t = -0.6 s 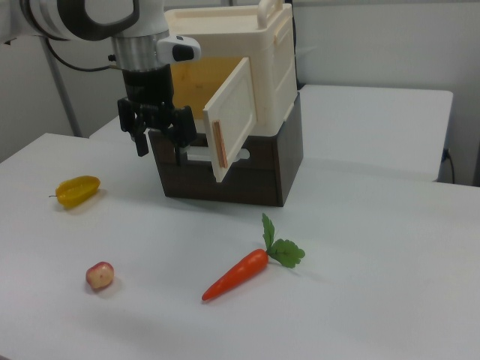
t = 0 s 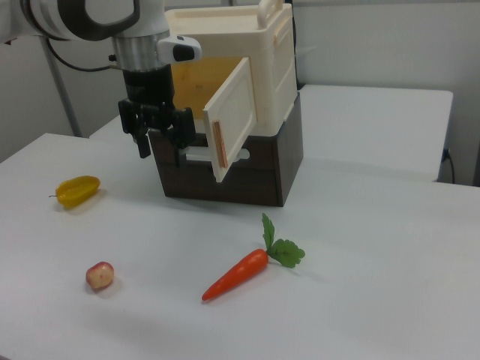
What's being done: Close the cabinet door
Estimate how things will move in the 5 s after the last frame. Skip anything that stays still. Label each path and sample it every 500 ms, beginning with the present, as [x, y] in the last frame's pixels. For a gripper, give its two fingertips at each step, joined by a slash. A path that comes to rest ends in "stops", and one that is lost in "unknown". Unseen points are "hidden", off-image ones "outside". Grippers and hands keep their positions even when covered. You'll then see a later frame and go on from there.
cream cabinet door: [231, 117] [231, 117] [231, 117] [231, 117] [227, 116] [215, 110] [203, 105] [197, 101] [199, 96] [200, 92] [200, 92]
black robot gripper: [145, 157]/[179, 166] [161, 164]/[178, 169] [180, 170]/[183, 171] [219, 164]/[223, 164] [239, 155]/[243, 155] [214, 140]/[218, 139] [189, 124]/[192, 124] [175, 113]/[179, 114] [173, 108]/[177, 109] [171, 103]/[175, 103] [163, 122]/[173, 124]

